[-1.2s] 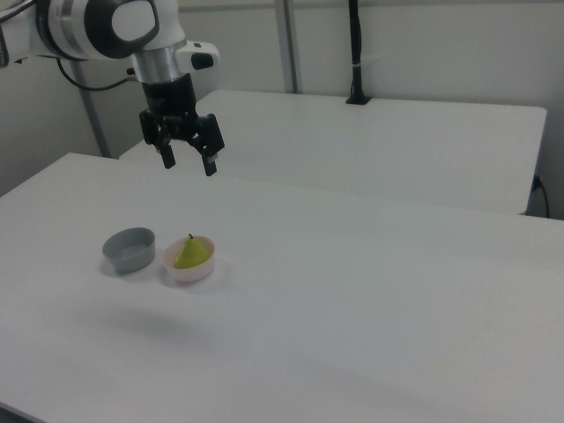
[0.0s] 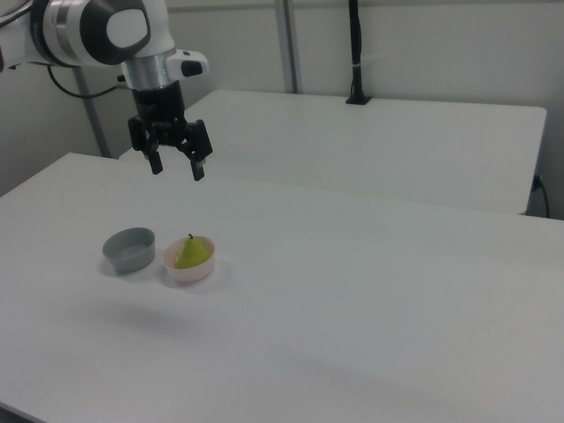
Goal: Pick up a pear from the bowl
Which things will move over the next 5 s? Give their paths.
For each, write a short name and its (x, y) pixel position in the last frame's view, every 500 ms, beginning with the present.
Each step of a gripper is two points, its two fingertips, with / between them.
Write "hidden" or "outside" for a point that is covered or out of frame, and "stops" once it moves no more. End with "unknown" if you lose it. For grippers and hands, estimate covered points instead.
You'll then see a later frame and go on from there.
green pear: (191, 256) (191, 256) (191, 256) (191, 256) (191, 256) (191, 256) (190, 256) (189, 255) (189, 243) (192, 232) (202, 218)
gripper: (199, 179)/(161, 173) (195, 193)/(157, 189) (196, 225)/(159, 222) (202, 245)/(165, 243) (205, 252)/(170, 251) (206, 256)/(173, 255) (206, 257)/(175, 257) (205, 257)/(176, 256) (205, 249)/(176, 249) (202, 231)/(172, 231) (201, 211)/(169, 210)

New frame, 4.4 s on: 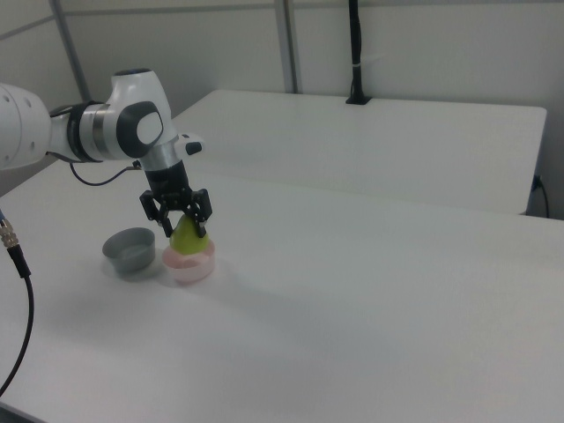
green pear: (189, 235) (199, 222) (210, 208) (243, 230) (279, 257) (314, 283) (313, 285) stops
gripper: (202, 237)/(173, 237) (199, 214)/(168, 213) (219, 208)/(187, 206) (283, 221)/(249, 220) (320, 259)/(287, 257) (330, 284)/(298, 281) (331, 286)/(295, 282) (334, 279)/(294, 275) (301, 228)/(260, 225) (227, 193)/(190, 189) (190, 170)/(154, 165)

